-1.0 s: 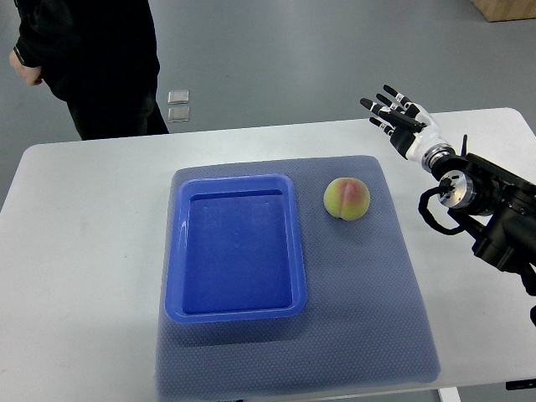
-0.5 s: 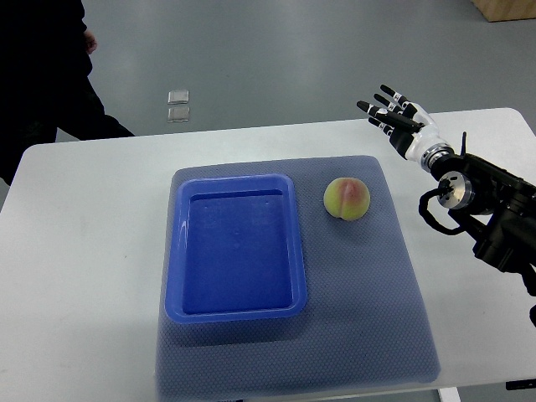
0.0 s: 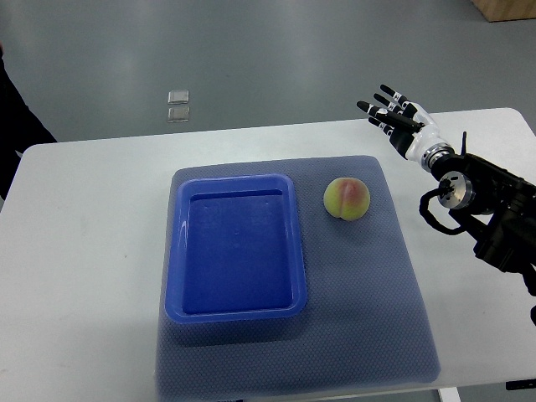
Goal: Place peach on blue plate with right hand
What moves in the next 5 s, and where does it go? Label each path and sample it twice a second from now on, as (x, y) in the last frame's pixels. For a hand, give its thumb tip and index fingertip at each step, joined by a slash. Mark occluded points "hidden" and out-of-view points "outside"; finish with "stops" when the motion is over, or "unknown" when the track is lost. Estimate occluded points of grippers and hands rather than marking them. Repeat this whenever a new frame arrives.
yellow-red peach: (347, 199) (347, 199) (347, 199) (347, 199) (347, 199) (347, 199) (347, 199) (347, 199) (347, 199) (339, 194) (306, 193)
right robot hand, black and white: (358, 104)/(382, 86) (360, 107)/(383, 88) (362, 109)/(385, 90) (356, 113)/(376, 88) (347, 135)/(351, 96) (351, 182)/(321, 141) (357, 210)/(309, 173) (361, 215)/(313, 183) (368, 219)/(319, 189) (357, 211)/(315, 186) (324, 211)/(282, 184)

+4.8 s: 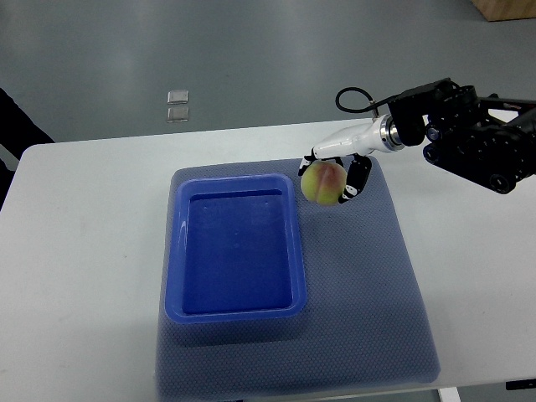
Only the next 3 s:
yellow-red peach: (323, 183) (279, 210) (234, 237) (226, 245) stops
right robot hand, black and white: (341, 201)/(300, 173) (298, 227)/(254, 202) (256, 253)/(209, 230) (246, 235)/(193, 206) (245, 206)/(185, 169) (298, 142)/(283, 108) (341, 90)/(363, 58)

